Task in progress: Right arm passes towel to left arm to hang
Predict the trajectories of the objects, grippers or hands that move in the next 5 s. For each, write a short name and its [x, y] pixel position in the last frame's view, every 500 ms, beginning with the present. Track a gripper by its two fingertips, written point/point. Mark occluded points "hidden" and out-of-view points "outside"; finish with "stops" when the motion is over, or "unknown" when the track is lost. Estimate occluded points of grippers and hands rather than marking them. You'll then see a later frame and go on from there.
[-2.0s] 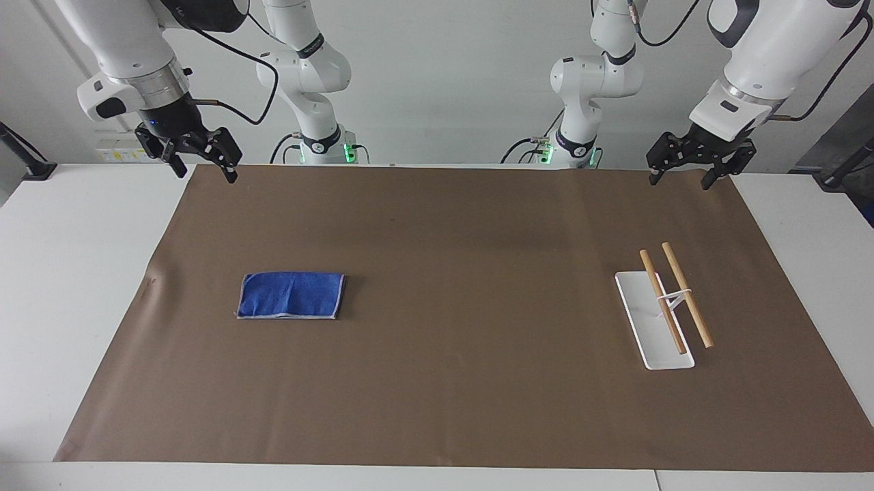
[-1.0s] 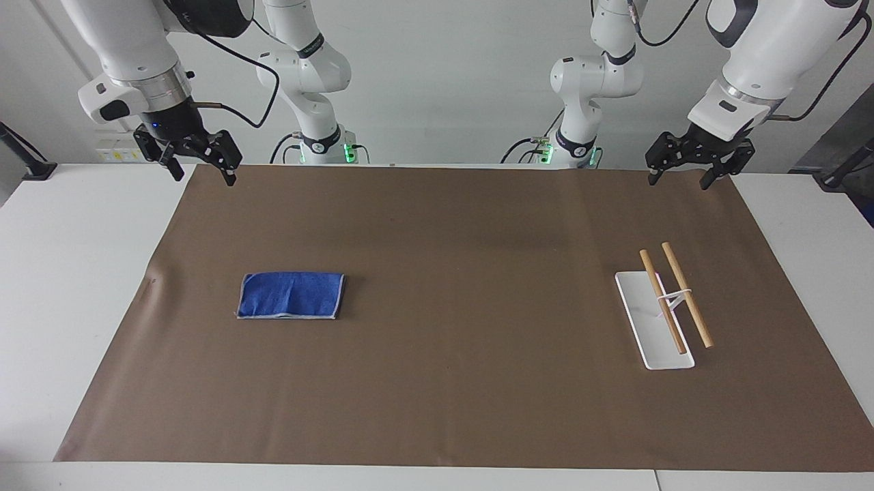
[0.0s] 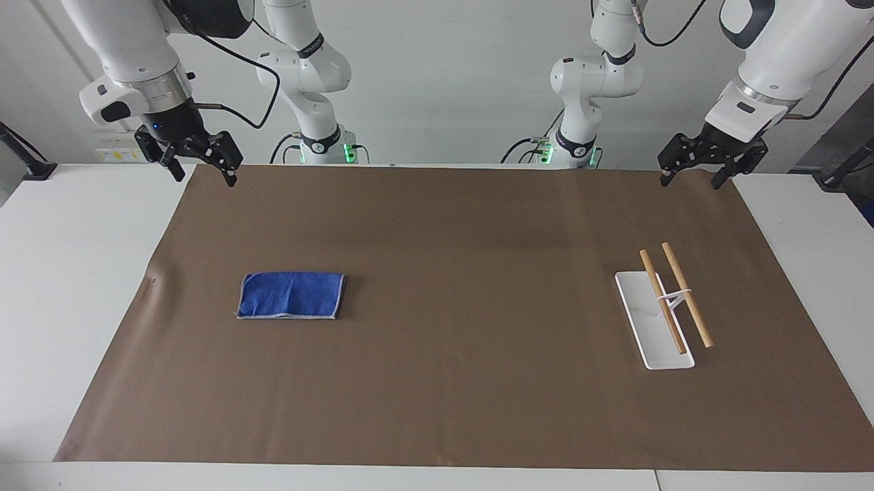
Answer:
blue towel: [291, 296] [291, 296] [291, 296] [291, 296] [291, 296] [291, 297] [291, 301] [296, 304] [324, 287] [387, 269] [449, 244]
robot's right gripper: [183, 178]/[231, 183] [200, 216]/[246, 220] [239, 278]/[279, 280] [257, 290]/[295, 290] [269, 297]/[306, 295] [273, 301]/[308, 298] [287, 303]/[294, 303] [287, 300]/[289, 300] [313, 283]/[314, 282] [376, 264]/[378, 263] [437, 242]/[438, 241]

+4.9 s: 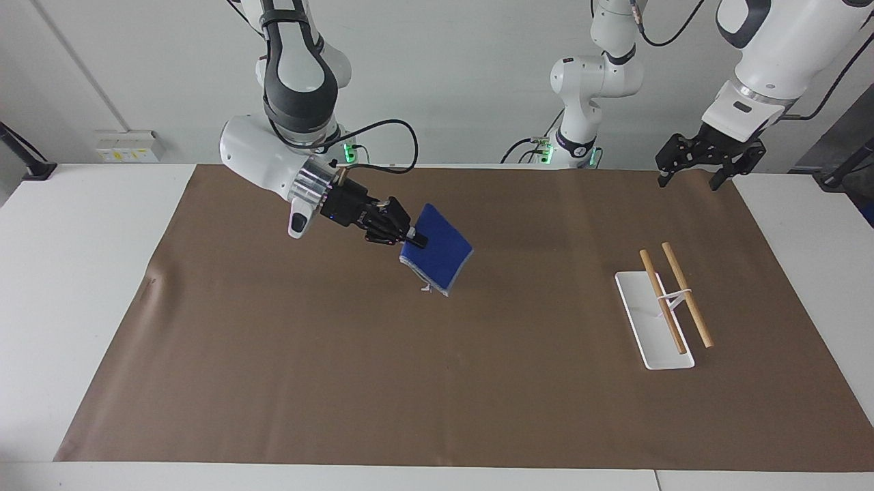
blue towel: [437, 250] [484, 230] [492, 225] [490, 225] [488, 226] [488, 227] [496, 237] [543, 265] [603, 292] [656, 301] [683, 299]
robot's left gripper: [665, 184]/[713, 186] [630, 197]/[670, 197] [576, 215]/[594, 206] [534, 228]/[536, 215] [518, 233]/[510, 225] [512, 247]/[509, 246] [516, 248]/[516, 248] [549, 264]/[549, 264] [631, 296]/[630, 295] [694, 304]/[692, 304] [745, 298]/[743, 298]
robot's right gripper: [423, 246]/[424, 245] [469, 228]/[470, 228] [478, 223]/[479, 222] [478, 223]/[478, 222] [476, 224]/[476, 223] [474, 225]/[475, 224] [468, 234]/[470, 231] [427, 261]/[446, 245] [353, 286]/[390, 275] [289, 247]/[337, 247] [233, 183]/[282, 189]

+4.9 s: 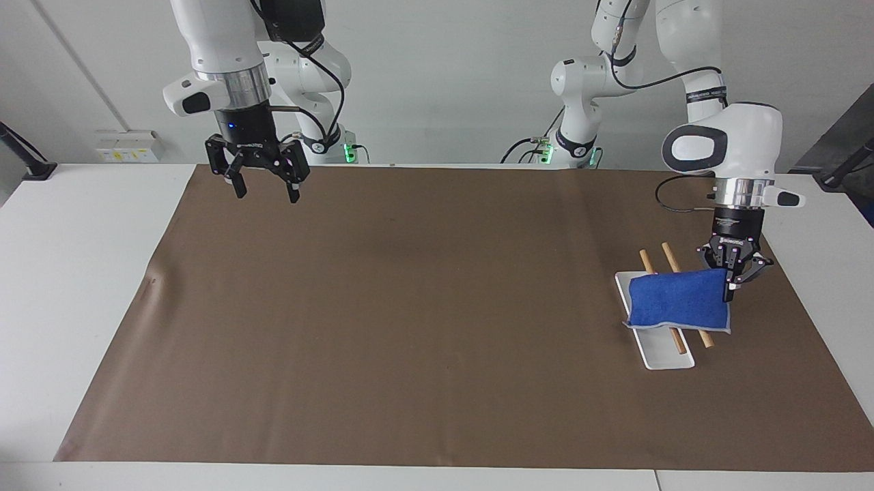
robot's left gripper: [730, 301]/[729, 300] [752, 296]/[751, 295] [756, 297]/[737, 293] [795, 287]/[747, 277] [786, 291]/[754, 277] [750, 293]/[741, 284] [717, 277]/[730, 277] [665, 260]/[703, 264] [653, 235]/[704, 235] [646, 210]/[698, 213] [648, 192]/[698, 194]
robot's right gripper: [246, 196]/[295, 201] [206, 170]/[256, 176] [209, 181]/[255, 187] [206, 181]/[252, 186] [204, 181]/[251, 187] [199, 180]/[246, 186] stops

